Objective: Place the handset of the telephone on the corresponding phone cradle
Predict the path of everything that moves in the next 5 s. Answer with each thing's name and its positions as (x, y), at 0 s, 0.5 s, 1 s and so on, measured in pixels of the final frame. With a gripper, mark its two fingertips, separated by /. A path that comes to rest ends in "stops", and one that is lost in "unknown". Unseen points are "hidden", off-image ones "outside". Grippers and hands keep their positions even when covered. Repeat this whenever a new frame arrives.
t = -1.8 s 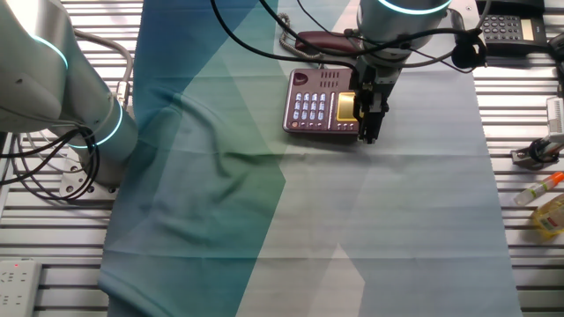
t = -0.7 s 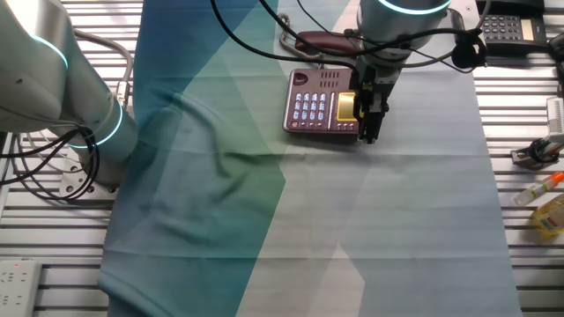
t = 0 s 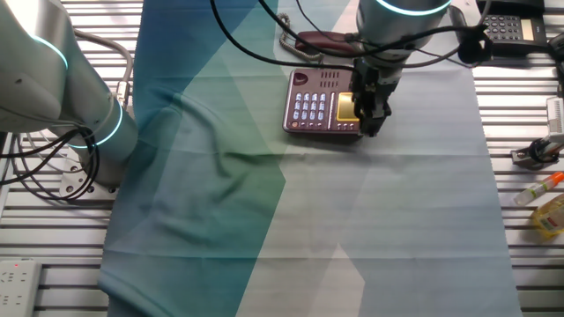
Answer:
gripper: (356, 100)/(364, 132) (356, 112)/(362, 122) (359, 117)/(359, 117) (360, 115)/(360, 115) (360, 107)/(360, 107) (357, 109)/(357, 109) stops

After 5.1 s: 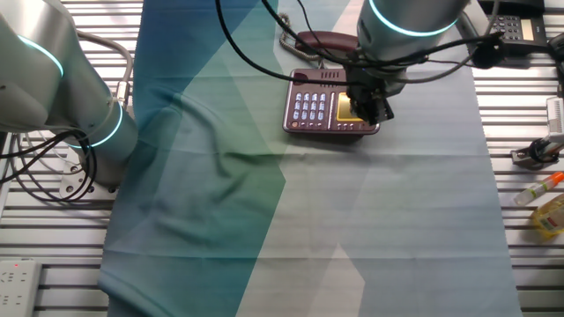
gripper: (356, 112)/(356, 112) (356, 112)/(356, 112) (357, 112)/(357, 112) (357, 112)/(357, 112) (357, 112)/(357, 112) (353, 111)/(353, 111) (346, 104)/(350, 113) (343, 102)/(347, 111) (350, 82)/(354, 90) (362, 65)/(365, 74) (376, 51)/(379, 59)

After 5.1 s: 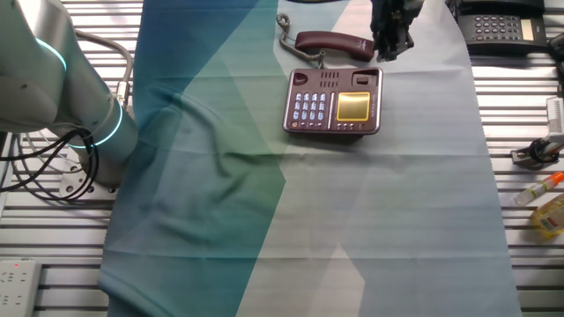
gripper: (377, 52)/(380, 60) (376, 53)/(379, 60) (376, 53)/(379, 60) (377, 57)/(377, 57) (378, 57)/(378, 57) (377, 57)/(377, 57) (378, 57)/(378, 57) (378, 57)/(378, 57) (375, 56)/(375, 56) (367, 40)/(371, 44) (353, 21)/(366, 36)

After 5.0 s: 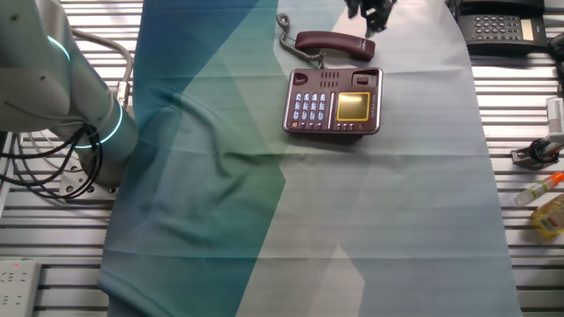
gripper: (353, 22)/(366, 36) (352, 11)/(363, 29) (352, 13)/(356, 27) (352, 15)/(353, 30) (348, 20)/(350, 35) (346, 24)/(348, 38) (344, 27)/(345, 41) stops

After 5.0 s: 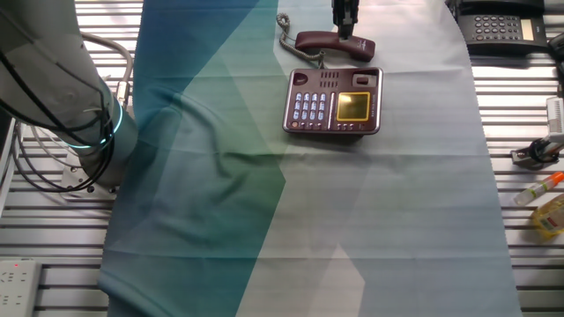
gripper: (342, 28)/(343, 42) (342, 28)/(344, 42) (343, 30)/(344, 42) (342, 31)/(344, 39) (342, 31)/(343, 39) (342, 31)/(343, 39) (342, 31)/(344, 39) (341, 32)/(343, 39) (334, 15)/(341, 41) (335, 21)/(339, 41) (336, 23)/(337, 42)

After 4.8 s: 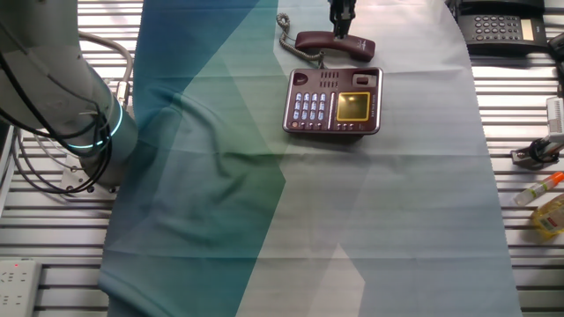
gripper: (335, 22)/(337, 41) (336, 28)/(337, 45) (336, 32)/(336, 45) (335, 29)/(336, 49) (334, 31)/(336, 51) (334, 34)/(335, 53) (334, 36)/(335, 51) stops

